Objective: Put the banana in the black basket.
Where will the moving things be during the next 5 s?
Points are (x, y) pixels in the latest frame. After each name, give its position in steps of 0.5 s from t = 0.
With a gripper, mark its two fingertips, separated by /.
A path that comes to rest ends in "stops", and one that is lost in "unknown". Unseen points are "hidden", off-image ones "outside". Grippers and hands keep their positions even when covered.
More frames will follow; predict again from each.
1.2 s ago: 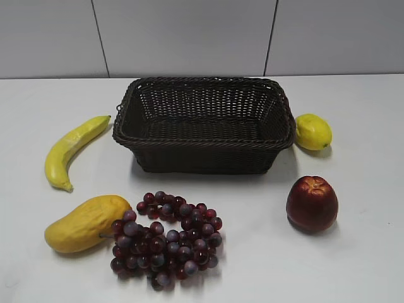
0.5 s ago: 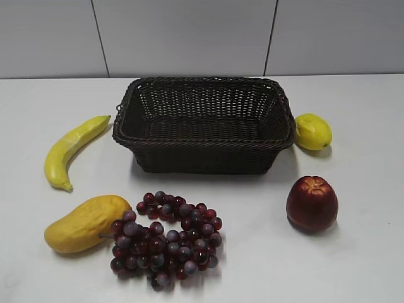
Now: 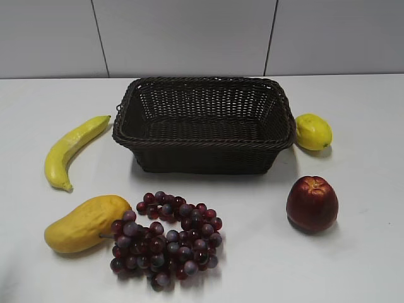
yellow banana: (71, 148) (71, 148) (71, 148) (74, 134) (80, 140) (71, 100) (129, 71) (189, 42) (200, 114) (202, 127) (203, 131)
robot's left gripper: outside outside (33, 103)/(64, 113) (61, 144)/(86, 155) (65, 152)/(85, 163) (53, 113)/(73, 123) outside/(123, 9) (183, 19)/(202, 36) (181, 93)/(201, 114) (162, 56)/(186, 79) (4, 59)/(39, 69)

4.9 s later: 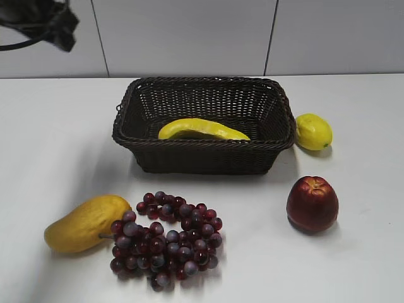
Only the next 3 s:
robot's left gripper: (44, 36)/(78, 48) outside outside outside stops

